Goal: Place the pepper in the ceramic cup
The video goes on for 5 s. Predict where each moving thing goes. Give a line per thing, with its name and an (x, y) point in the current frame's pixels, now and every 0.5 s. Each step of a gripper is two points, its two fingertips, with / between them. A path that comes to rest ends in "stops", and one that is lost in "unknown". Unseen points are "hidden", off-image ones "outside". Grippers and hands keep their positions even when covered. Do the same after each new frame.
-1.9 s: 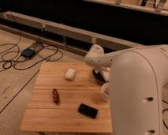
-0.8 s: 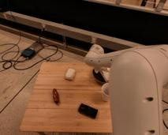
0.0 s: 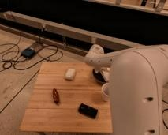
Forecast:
robot's right gripper: (97, 73)/(110, 72) (97, 73)/(110, 72) (89, 74)/(102, 72) (78, 76)/(91, 74) (68, 81)/(82, 79) (61, 88)/(75, 84) (60, 93)/(73, 88) (55, 94)/(68, 88) (50, 97)/(64, 90) (49, 101)/(62, 93) (48, 101)/(61, 93)

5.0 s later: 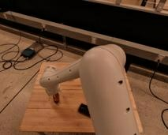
dried red chili pepper: (56, 96) (56, 96) (57, 94) (59, 91) (61, 88) (73, 78) (85, 71) (95, 69) (100, 70) (106, 72) (106, 73)
robot's right gripper: (48, 101)/(61, 93) (49, 99)/(61, 91) (52, 98)/(60, 92) (56, 94)/(57, 94) (59, 87)/(60, 86) (72, 75)/(73, 75) (86, 68)/(87, 68) (95, 67)/(96, 67) (102, 67)/(103, 67) (107, 68)/(109, 68) (108, 69)/(109, 69)

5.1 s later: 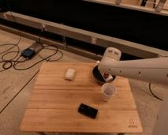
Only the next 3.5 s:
dried red chili pepper: (106, 73) (106, 73) (106, 77) (108, 77) (111, 81) (109, 83) (107, 85) (108, 90)
robot's right gripper: (108, 69)/(109, 69) (108, 69)/(109, 69) (107, 74)/(108, 74) (109, 73)/(110, 73) (112, 77)/(113, 77) (107, 79)/(119, 79) (100, 79)/(118, 80) (100, 79)/(118, 80)

